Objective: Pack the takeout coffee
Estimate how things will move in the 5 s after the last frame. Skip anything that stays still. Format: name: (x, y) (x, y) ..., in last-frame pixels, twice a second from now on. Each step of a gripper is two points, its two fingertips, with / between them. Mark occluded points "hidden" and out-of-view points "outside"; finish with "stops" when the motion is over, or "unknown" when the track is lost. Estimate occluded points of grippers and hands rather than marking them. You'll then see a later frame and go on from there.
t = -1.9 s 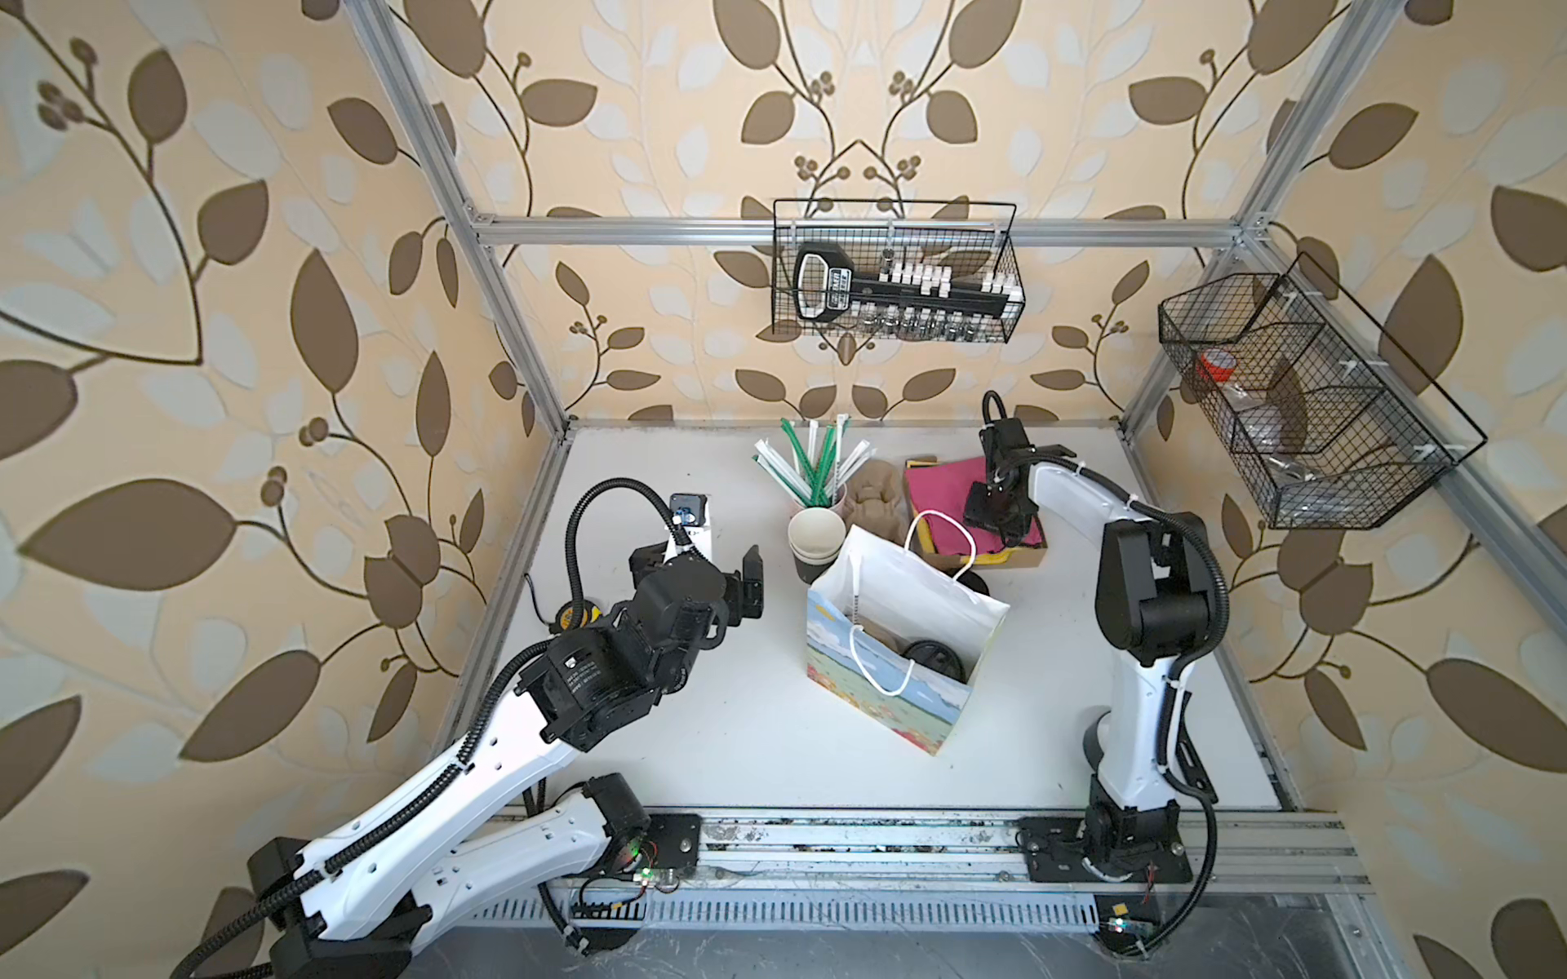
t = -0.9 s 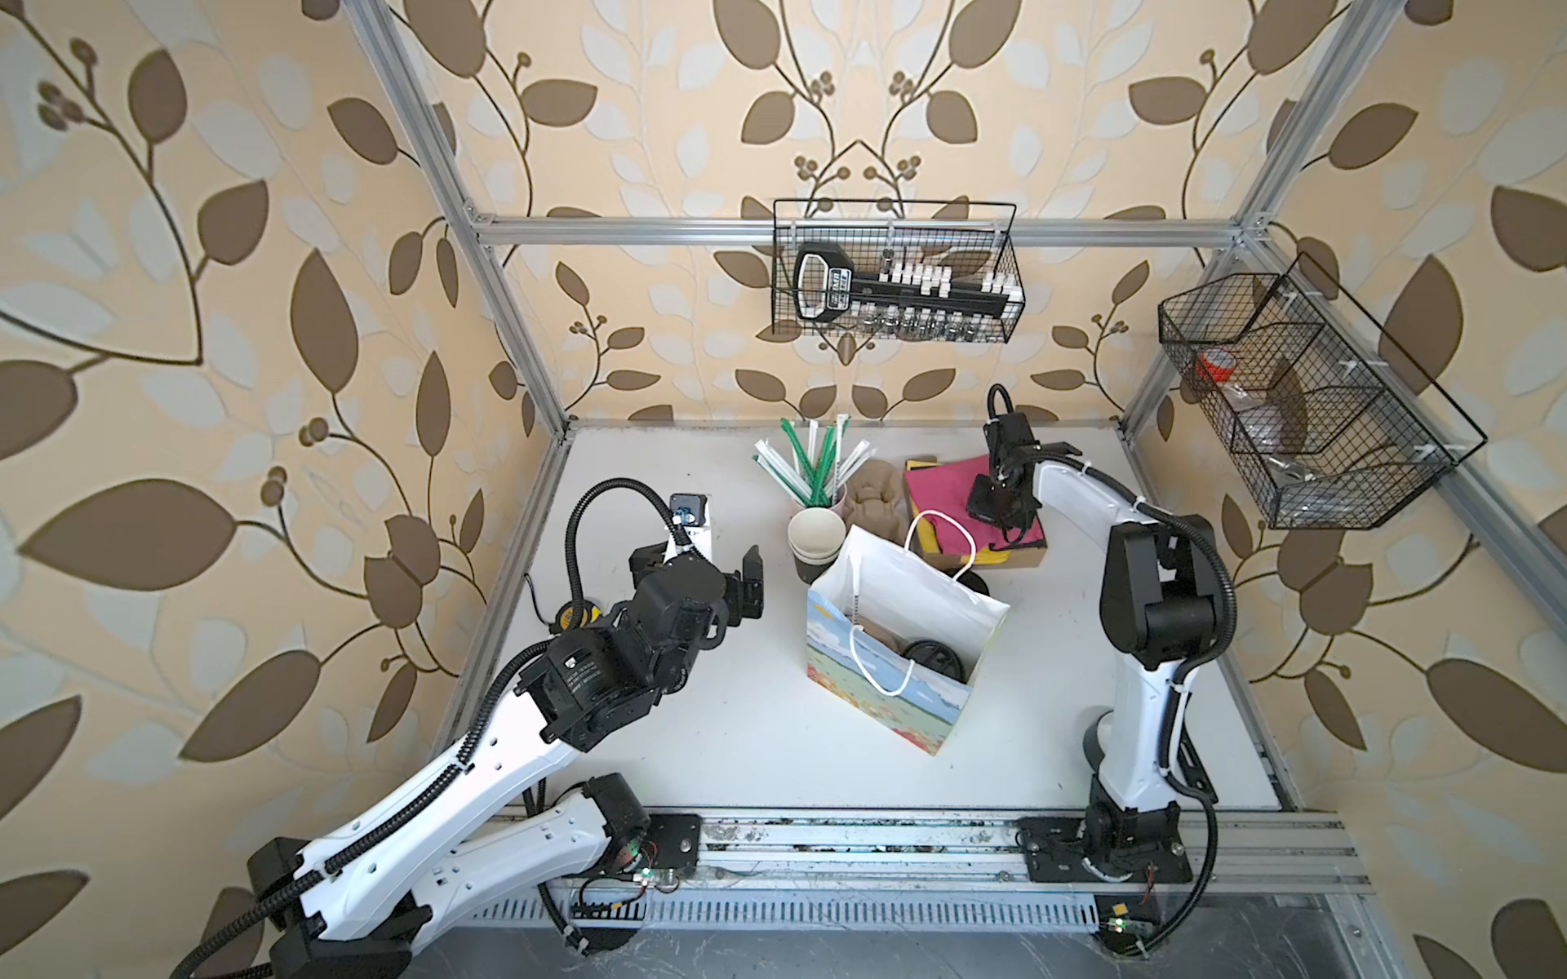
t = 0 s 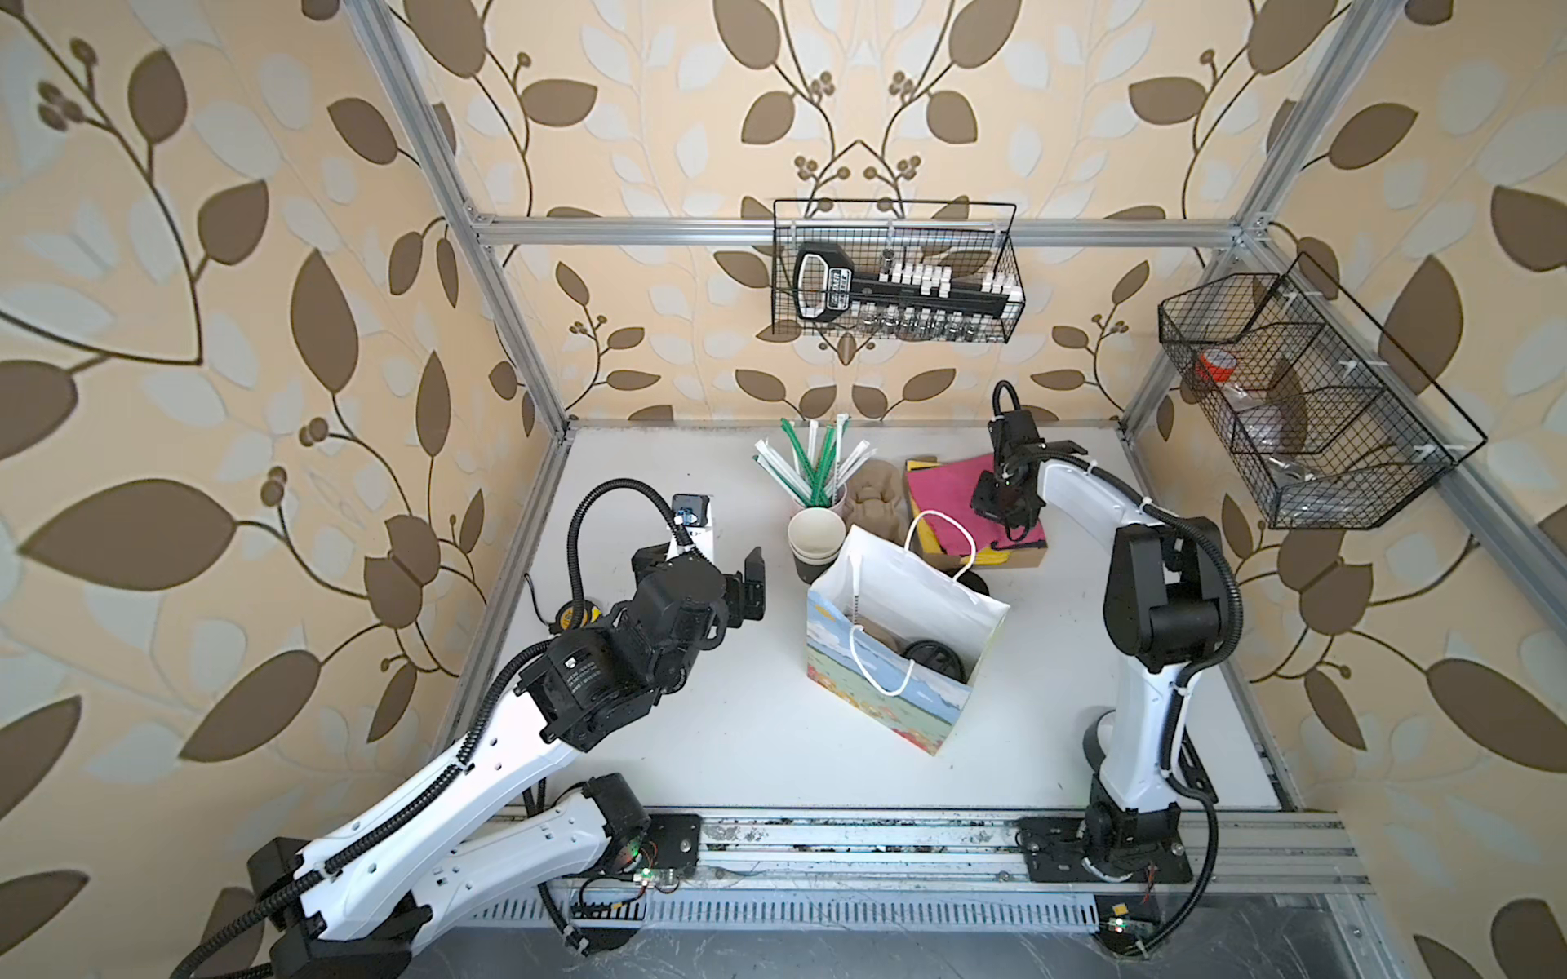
robot's right gripper: (988, 512)/(999, 516) (993, 513)/(994, 514) (1007, 483)/(1008, 484) (1003, 499)/(1005, 500) (1000, 506)/(1006, 509) (1006, 508)/(1008, 508) (1017, 498)/(1020, 500) (1040, 520)/(1078, 546) (1034, 539)/(1067, 567) (1035, 534)/(1050, 549) (1040, 535)/(1046, 541)

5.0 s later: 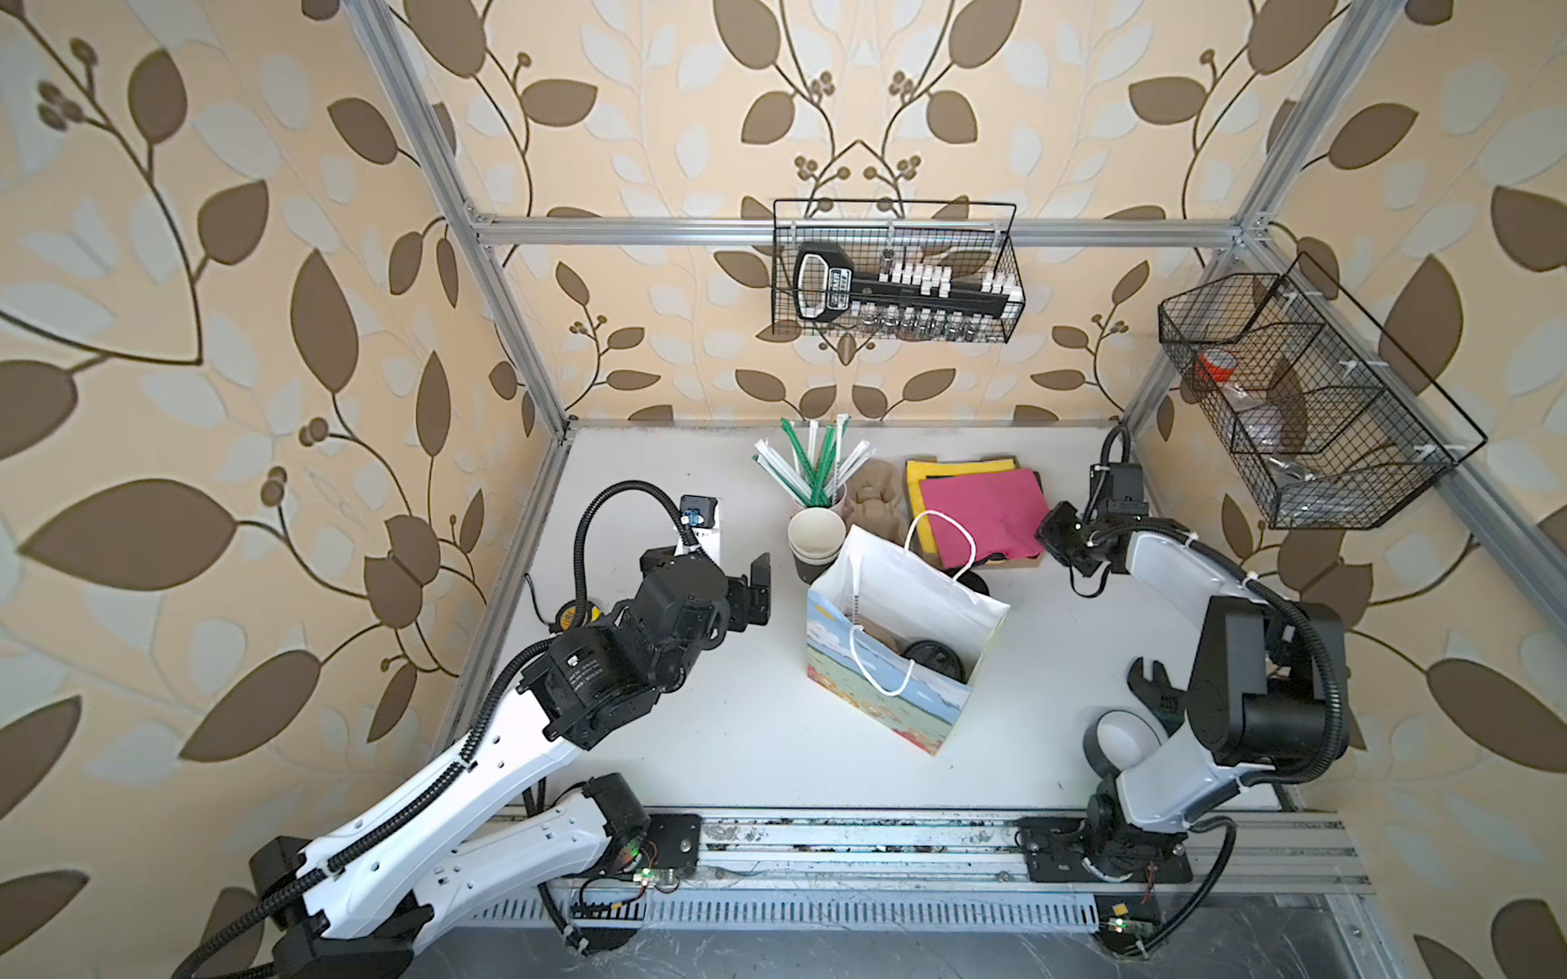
pink napkin: (987, 516) (984, 514) (1031, 472) (1035, 487) (981, 562) (932, 581) (891, 601) (869, 624) stops
robot's right gripper: (1040, 536)/(1045, 541) (1040, 521)/(1042, 522) (1055, 454)/(1057, 455) (1075, 436)/(1076, 436) (1004, 493)/(1005, 492) (930, 521)/(932, 521) (912, 568)/(913, 568) (898, 604)/(900, 604) (895, 579)/(920, 580) (877, 572)/(893, 571) (880, 586)/(907, 583)

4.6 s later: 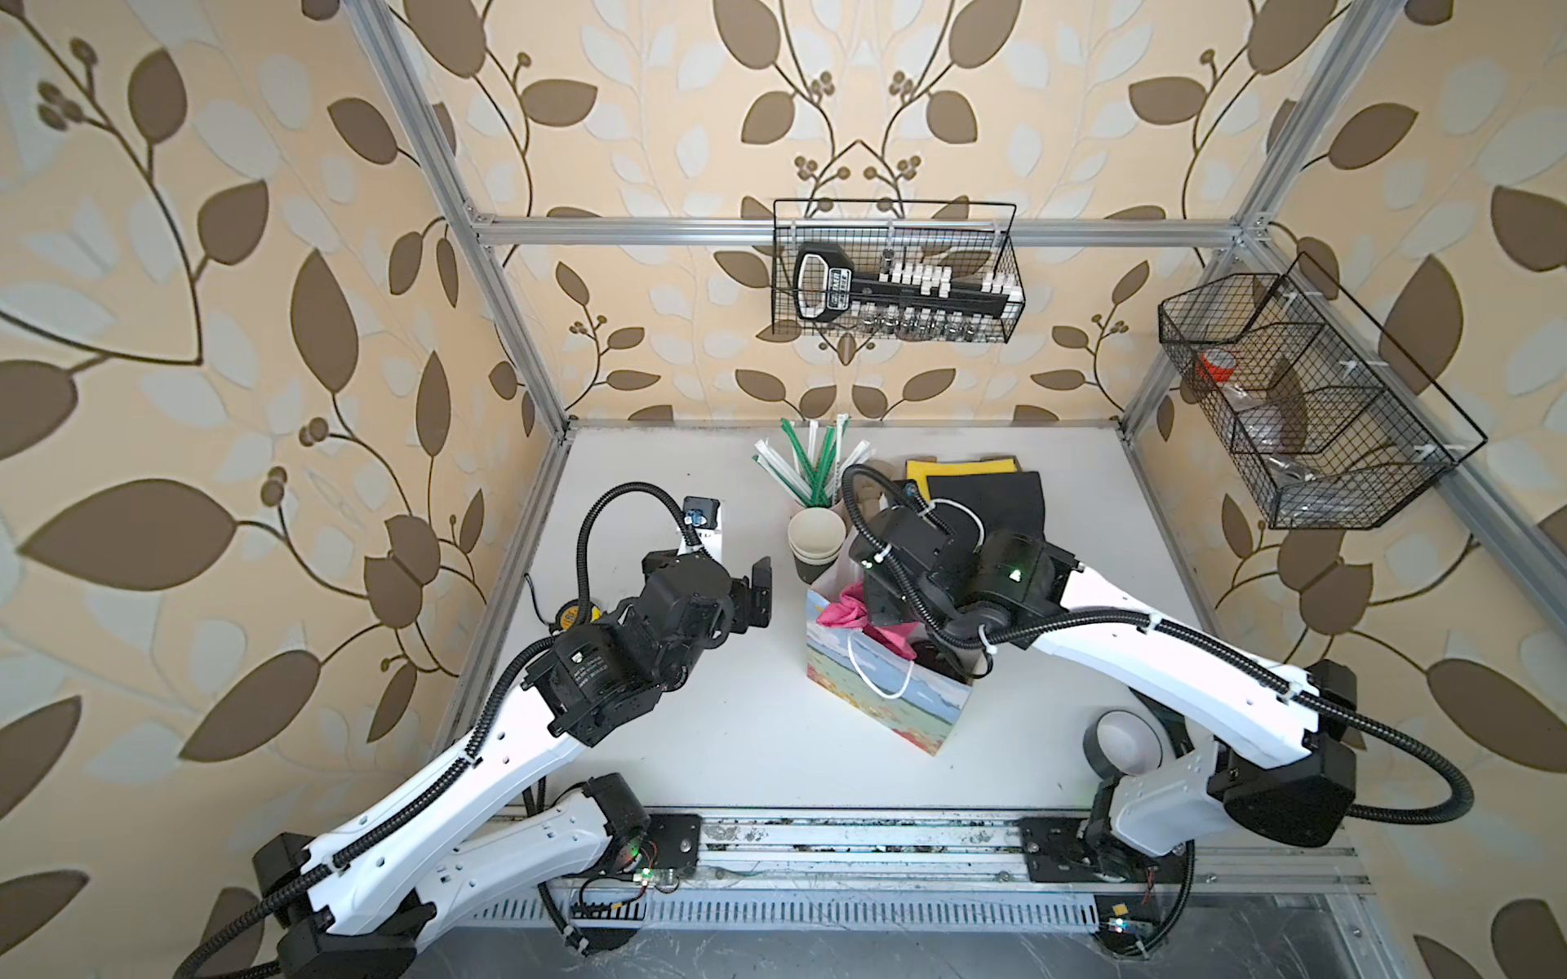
robot's left gripper: (692, 552)/(766, 562) (693, 553)/(767, 562) (691, 552)/(765, 561) (639, 556)/(714, 548) (621, 571)/(689, 558) (606, 588)/(667, 572) (615, 580)/(674, 569) (626, 577)/(684, 569) stops
robot's right gripper: (878, 582)/(892, 581) (880, 574)/(913, 571) (895, 548)/(950, 541) (1068, 525)/(1141, 549) (1082, 547)/(1152, 570) (1075, 576)/(1142, 597) (1038, 573)/(1101, 585) stops

